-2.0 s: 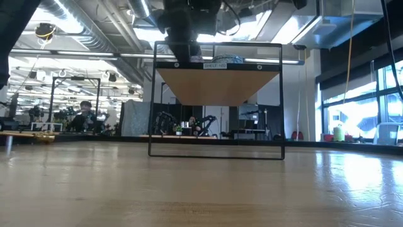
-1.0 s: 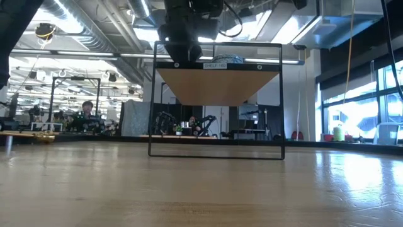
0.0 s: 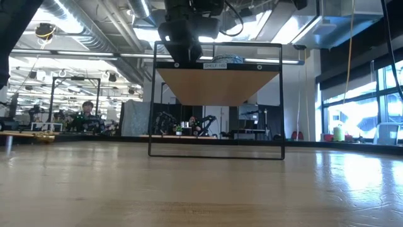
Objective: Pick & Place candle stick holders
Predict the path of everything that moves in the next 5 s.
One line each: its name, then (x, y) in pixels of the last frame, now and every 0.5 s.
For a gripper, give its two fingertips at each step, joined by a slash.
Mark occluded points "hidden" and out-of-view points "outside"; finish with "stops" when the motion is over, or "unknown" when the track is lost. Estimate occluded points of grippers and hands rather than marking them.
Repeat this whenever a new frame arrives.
robot's left gripper: (193, 81)/(187, 77) (194, 80)/(188, 77) (193, 81)/(188, 76) (194, 76)/(188, 72) (193, 75)/(187, 71) (191, 66)/(185, 61) (181, 54)/(178, 48) (147, 55)/(154, 50) (80, 83)/(91, 83) (32, 102)/(54, 108) (28, 102)/(50, 110)
robot's right gripper: outside outside outside outside outside outside/(254, 0) outside outside/(254, 0) outside/(255, 1) outside outside

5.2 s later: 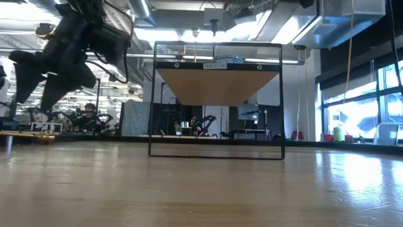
gold candlestick holder: (23, 135) (23, 135) (23, 135) (23, 135) (24, 135) (30, 133) (57, 102) (127, 21) hidden hidden hidden
robot's left gripper: (21, 102)/(42, 111) (30, 109)/(48, 117) (32, 118)/(43, 128) (14, 129)/(26, 138) (17, 137)/(31, 145) (21, 142)/(26, 145) (58, 116)/(58, 117) (140, 13)/(141, 13) outside outside outside

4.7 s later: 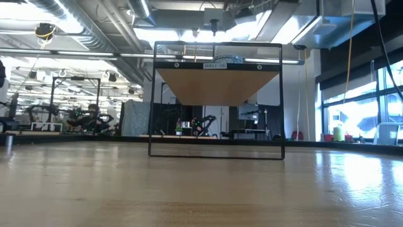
gold candlestick holder: hidden hidden hidden hidden hidden (282, 3) (277, 15) (273, 29) (262, 38) (246, 45) (236, 47)
robot's left gripper: outside outside outside outside outside outside (147, 12)/(159, 7) (162, 26)/(172, 21) (163, 39)/(172, 33) (159, 37)/(169, 32) (164, 35)/(172, 29)
robot's right gripper: outside outside outside outside outside outside outside (268, 16)/(268, 17) (255, 32)/(256, 33) (241, 43)/(241, 44) (229, 56)/(229, 57)

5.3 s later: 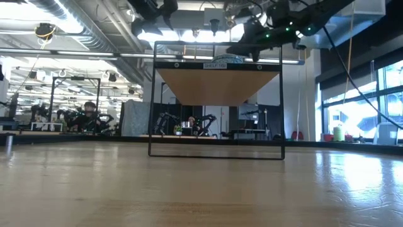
gold candlestick holder: (230, 48) (225, 52) (225, 54) (225, 55) (224, 56) (224, 56) (224, 56) (225, 56) stops
robot's right gripper: (227, 52)/(227, 52) (220, 58)/(220, 58) (221, 63)/(222, 63) (222, 63)/(222, 63) (222, 67)/(222, 67) (220, 65)/(221, 66) (221, 67)/(221, 67) (221, 68)/(222, 69) (221, 69)/(222, 70) (222, 70)/(224, 70) (225, 68)/(226, 69)

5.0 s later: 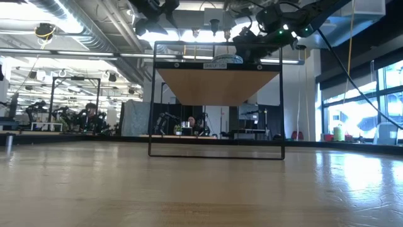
robot's left gripper: (169, 33)/(177, 27) (169, 33)/(178, 27) (169, 33)/(178, 26) (169, 33)/(178, 26) (169, 33)/(178, 26) (169, 33)/(178, 26) (169, 33)/(178, 26) (169, 34)/(177, 27) (167, 43)/(175, 38) (173, 35)/(175, 33) (175, 32)/(175, 32)
robot's right gripper: (225, 68)/(226, 69) (225, 69)/(226, 70) (225, 70)/(226, 71) (225, 71)/(226, 71) (225, 71)/(225, 72) (226, 74)/(227, 74) (231, 74)/(232, 74) (237, 73)/(238, 74) (248, 57)/(249, 57) (256, 25)/(257, 26) (255, 29)/(255, 30)

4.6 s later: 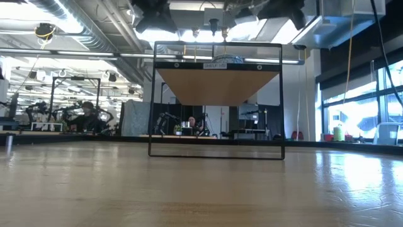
robot's left gripper: (175, 32)/(176, 30) (174, 33)/(174, 33) (160, 35)/(160, 35) (150, 25)/(150, 25) (146, 23)/(146, 23) (144, 20)/(144, 20) stops
robot's right gripper: (257, 20)/(257, 21) (251, 37)/(251, 37) (240, 59)/(240, 59) (229, 71)/(229, 71) (221, 70)/(221, 70) stops

